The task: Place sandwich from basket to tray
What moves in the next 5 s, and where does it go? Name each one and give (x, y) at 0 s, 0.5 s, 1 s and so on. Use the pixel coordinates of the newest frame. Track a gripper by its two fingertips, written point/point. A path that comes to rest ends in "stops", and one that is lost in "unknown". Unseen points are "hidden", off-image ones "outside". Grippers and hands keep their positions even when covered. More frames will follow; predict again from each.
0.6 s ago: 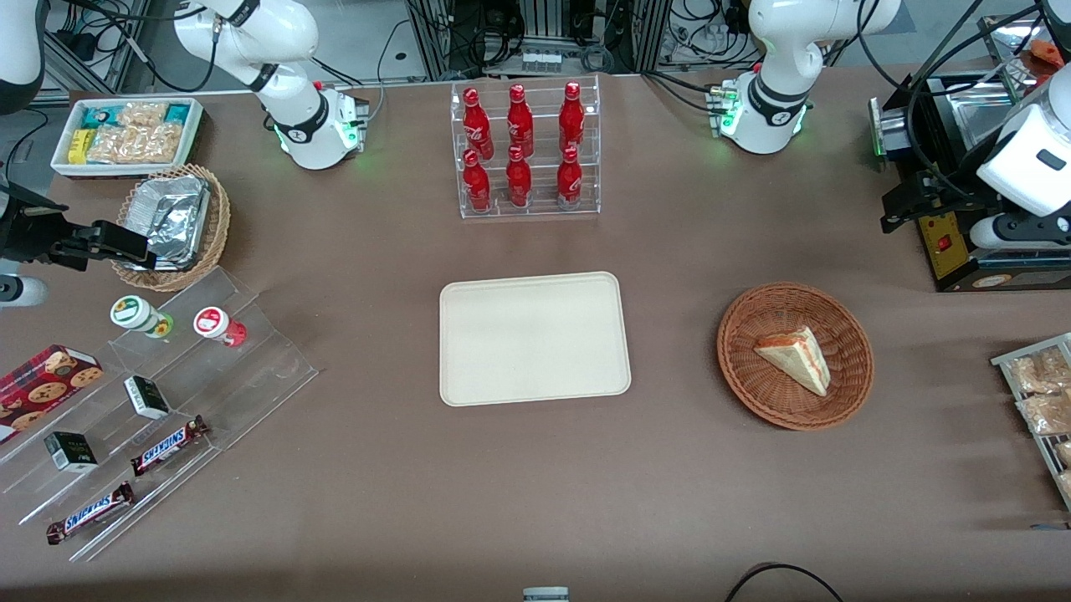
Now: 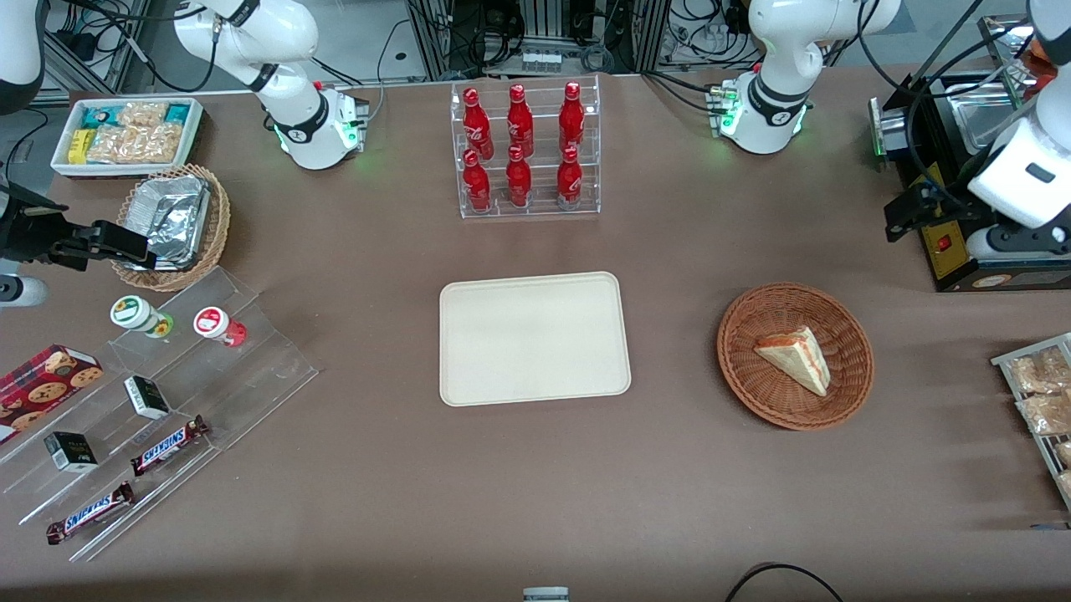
triangular sandwich: (798, 358) (798, 358) (798, 358) (798, 358) (800, 358) (806, 357) (812, 356) (736, 353) (646, 349) (555, 345) (533, 345)
gripper: (890, 236)/(962, 234) (844, 308)/(899, 292) (808, 343)/(839, 312) (791, 348)/(820, 316) (785, 354)/(812, 322) (779, 359)/(803, 331) (796, 352)/(806, 341) (771, 324)/(784, 316) (624, 299)/(639, 296) (543, 316)/(554, 316) (529, 326)/(538, 326)

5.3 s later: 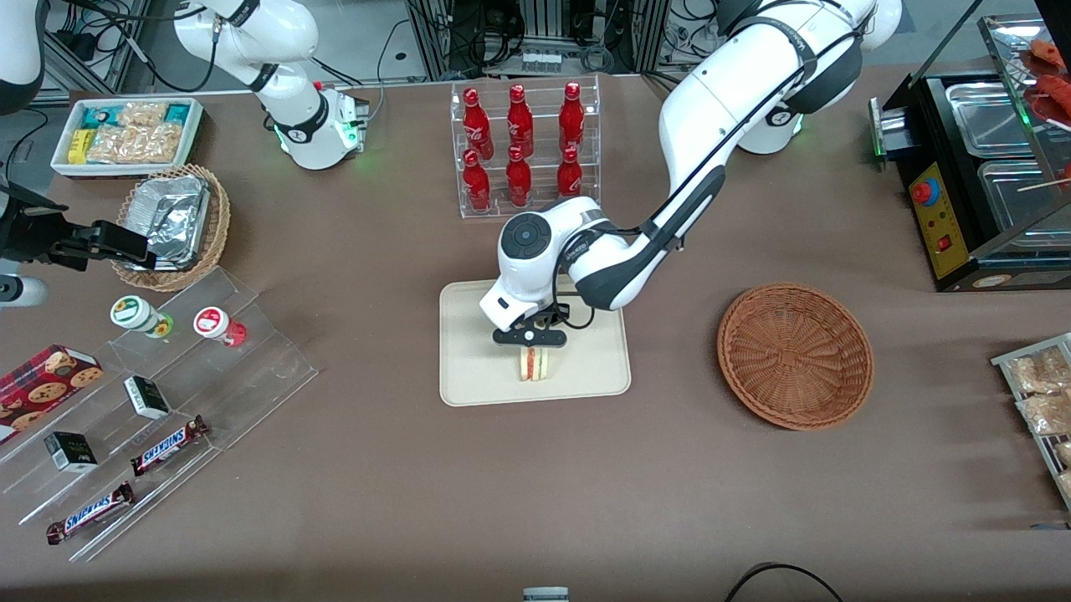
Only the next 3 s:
gripper: (532, 327)/(539, 327) (514, 329)/(549, 329) (537, 327)/(588, 315) (648, 307)/(706, 287) (753, 276)/(819, 267) (867, 231)/(937, 233) (875, 232)/(945, 236)

